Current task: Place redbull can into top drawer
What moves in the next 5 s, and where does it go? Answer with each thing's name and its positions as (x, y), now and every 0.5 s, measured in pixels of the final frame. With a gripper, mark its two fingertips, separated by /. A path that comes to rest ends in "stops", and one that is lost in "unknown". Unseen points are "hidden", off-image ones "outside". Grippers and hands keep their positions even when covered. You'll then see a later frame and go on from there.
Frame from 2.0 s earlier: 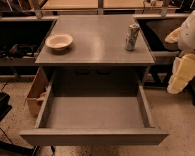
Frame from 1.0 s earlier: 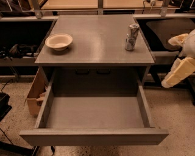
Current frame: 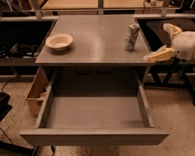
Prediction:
silver Red Bull can: (132, 37) (132, 37) (132, 37) (132, 37) (132, 37) (130, 37) (129, 37) (130, 37) (129, 34) (124, 33) (108, 44)
robot gripper: (145, 59)/(165, 26) (141, 57)/(161, 28) (135, 50)/(155, 28) (128, 44)/(148, 29) (123, 42)/(143, 29) (121, 37)/(135, 28) (122, 34)/(128, 29) (123, 34)/(128, 29) (122, 31)/(126, 27) (117, 30)/(122, 24) (100, 44)/(105, 35)

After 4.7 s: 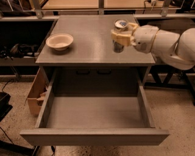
silver Red Bull can: (120, 35) (101, 49) (89, 63) (80, 76) (79, 79) (77, 89) (75, 96) (73, 99) (73, 100) (73, 101) (73, 102)
robot gripper: (112, 34)/(117, 26) (94, 49)/(99, 40) (82, 63)/(86, 54) (74, 76)/(77, 67) (72, 79)/(75, 70) (71, 89)/(74, 80) (69, 96)/(72, 87) (68, 100)/(70, 91) (67, 100)/(70, 91) (66, 106)/(69, 90) (69, 111)/(71, 86)

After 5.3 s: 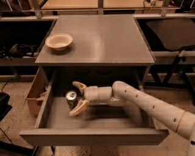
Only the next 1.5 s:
robot gripper: (70, 114)/(74, 83) (82, 118)/(83, 84) (100, 113)/(102, 79) (111, 108)/(114, 74)

